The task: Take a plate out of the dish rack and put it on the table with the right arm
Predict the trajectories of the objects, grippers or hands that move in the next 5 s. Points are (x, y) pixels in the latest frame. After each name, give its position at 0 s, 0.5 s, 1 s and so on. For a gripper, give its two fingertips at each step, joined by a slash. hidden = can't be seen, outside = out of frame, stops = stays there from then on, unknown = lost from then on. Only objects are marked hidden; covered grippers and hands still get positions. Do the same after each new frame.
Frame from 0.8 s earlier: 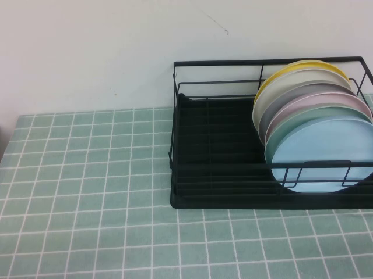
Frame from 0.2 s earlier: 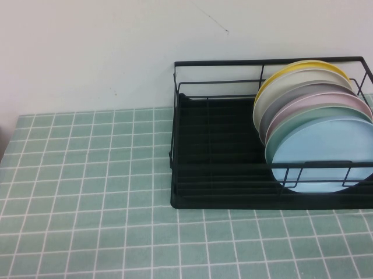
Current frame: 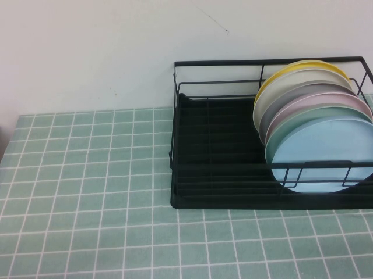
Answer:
light blue plate: (326, 155) (326, 155) (326, 155) (326, 155) (326, 155) (326, 155) (326, 155) (326, 155) (326, 155) (323, 149) (345, 152)
black robot gripper: outside outside outside outside outside outside outside (351, 110)/(345, 131) (351, 110)/(346, 130) (349, 109)/(343, 122) outside

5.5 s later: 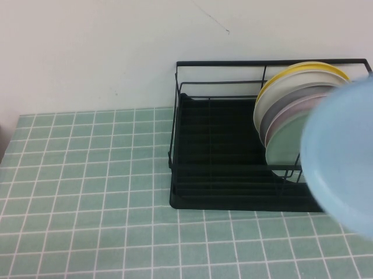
light blue plate: (372, 158) (357, 188) (342, 217) (327, 247) stops

